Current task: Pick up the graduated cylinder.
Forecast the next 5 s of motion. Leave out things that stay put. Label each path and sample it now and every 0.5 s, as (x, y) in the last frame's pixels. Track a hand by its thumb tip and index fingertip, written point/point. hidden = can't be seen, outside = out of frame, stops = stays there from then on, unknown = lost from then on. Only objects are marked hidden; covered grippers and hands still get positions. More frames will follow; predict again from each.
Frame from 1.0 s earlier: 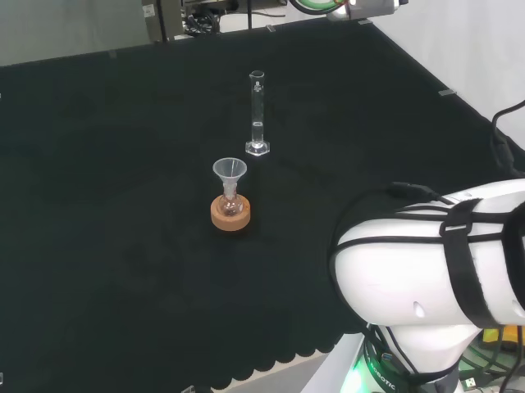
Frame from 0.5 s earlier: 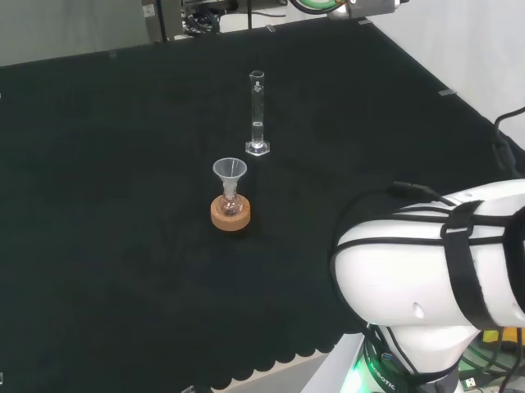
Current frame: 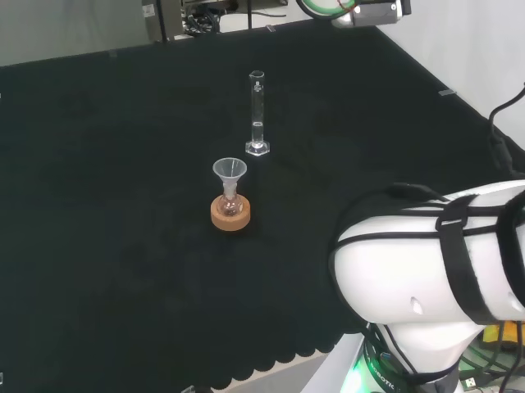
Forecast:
robot hand: outside outside (265, 24)/(272, 7) (265, 39)/(271, 11) (269, 42)/(275, 12) (271, 68)/(275, 33) (274, 87)/(273, 52) (271, 100)/(267, 66) (266, 109)/(260, 75) (264, 111)/(257, 80) (262, 112)/(255, 82)

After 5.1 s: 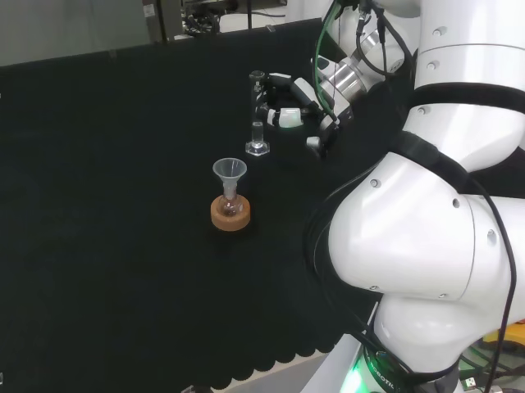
robot hand: (261, 112)/(254, 82) (258, 114)/(251, 85) (256, 115)/(248, 88) (253, 115)/(247, 88) (253, 115)/(247, 88) (253, 114)/(247, 88) (253, 115)/(247, 92) (252, 115)/(246, 94) (251, 114)/(247, 98) (250, 112)/(248, 96) (257, 112)/(253, 94)

